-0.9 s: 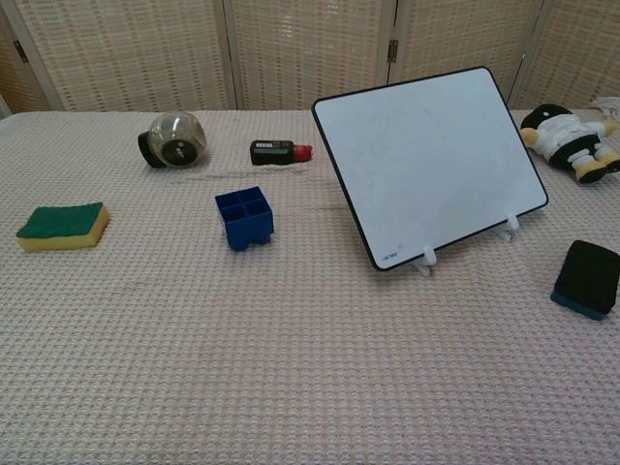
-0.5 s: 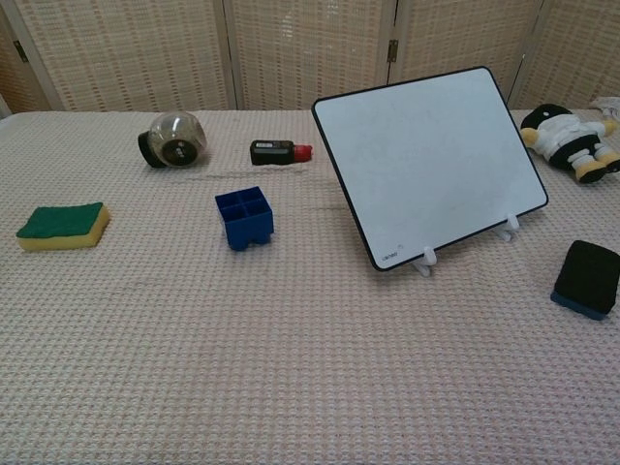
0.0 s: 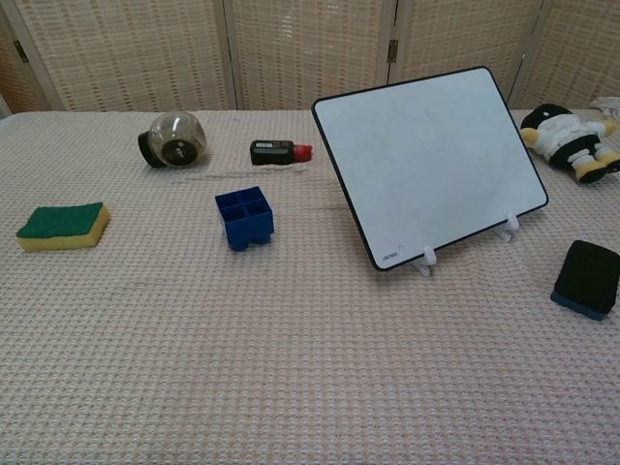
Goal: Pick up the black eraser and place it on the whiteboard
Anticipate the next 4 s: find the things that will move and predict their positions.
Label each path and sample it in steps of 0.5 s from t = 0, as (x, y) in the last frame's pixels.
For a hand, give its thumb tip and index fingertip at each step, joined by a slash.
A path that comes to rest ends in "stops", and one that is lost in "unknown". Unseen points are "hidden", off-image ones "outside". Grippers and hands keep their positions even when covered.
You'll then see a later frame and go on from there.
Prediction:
black and blue eraser: (587, 280) (587, 280) (587, 280) (587, 273) (578, 208) (510, 176) (455, 165) (451, 167) (450, 168)
five-fingered robot hand: outside (618, 295)/(572, 238) (616, 300)/(553, 254) (611, 295)/(557, 258) (599, 235)/(554, 192) (525, 203)/(490, 159) (468, 191)/(435, 135) (485, 191)/(466, 112) outside

